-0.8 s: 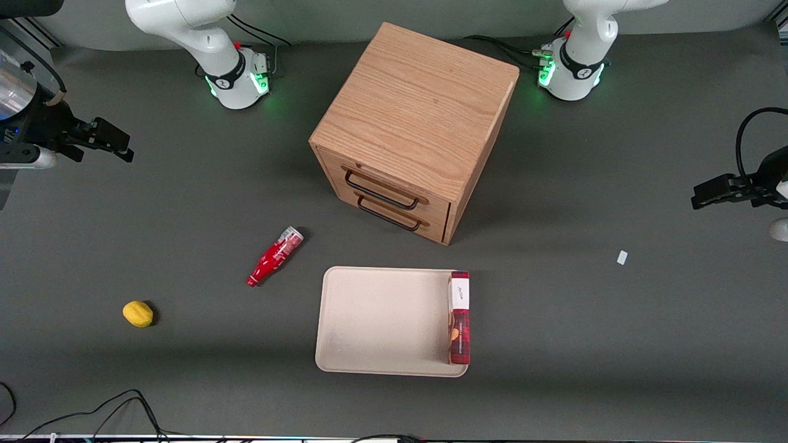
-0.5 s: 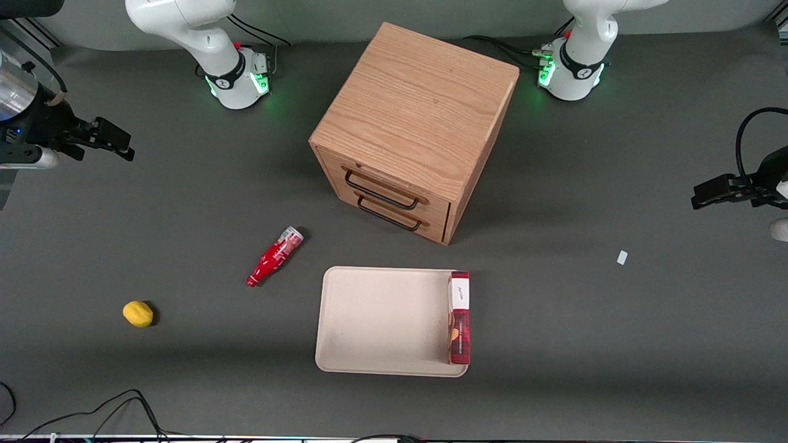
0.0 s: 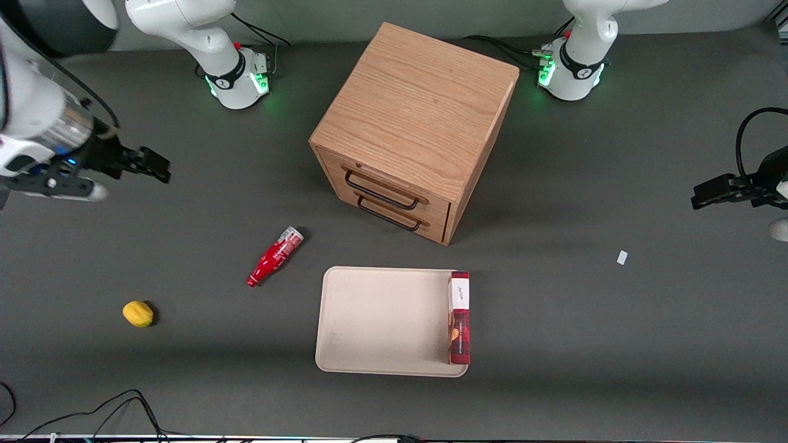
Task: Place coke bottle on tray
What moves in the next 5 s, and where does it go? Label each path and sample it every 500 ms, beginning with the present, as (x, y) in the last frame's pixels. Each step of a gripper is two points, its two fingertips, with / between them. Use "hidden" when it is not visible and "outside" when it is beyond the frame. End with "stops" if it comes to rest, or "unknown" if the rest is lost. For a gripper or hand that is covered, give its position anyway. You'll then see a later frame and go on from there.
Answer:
red coke bottle: (276, 256) (276, 256) (276, 256) (276, 256) (276, 256) (276, 257) (260, 257) (252, 269) (284, 303) (312, 322) (328, 327)
gripper: (123, 176)/(168, 180) (204, 220)/(241, 233) (241, 248)/(269, 266) (258, 251)/(282, 269) (262, 251)/(286, 268) (270, 255)/(285, 265) (261, 258)/(277, 268) (221, 251)/(244, 259) (248, 298)/(274, 295) (313, 331)/(334, 327) (322, 331)/(341, 329)

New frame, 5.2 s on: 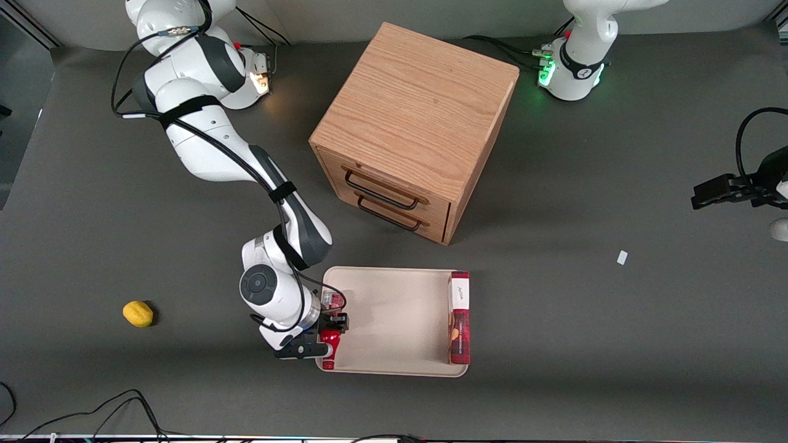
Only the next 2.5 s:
red coke bottle: (331, 329) (333, 329) (331, 329) (341, 329) (355, 328) (367, 327)
gripper: (324, 332)/(343, 330) (323, 332)/(350, 331) (321, 334)/(353, 332) (310, 335)/(345, 332) (237, 306)/(277, 306) (149, 231)/(192, 231)

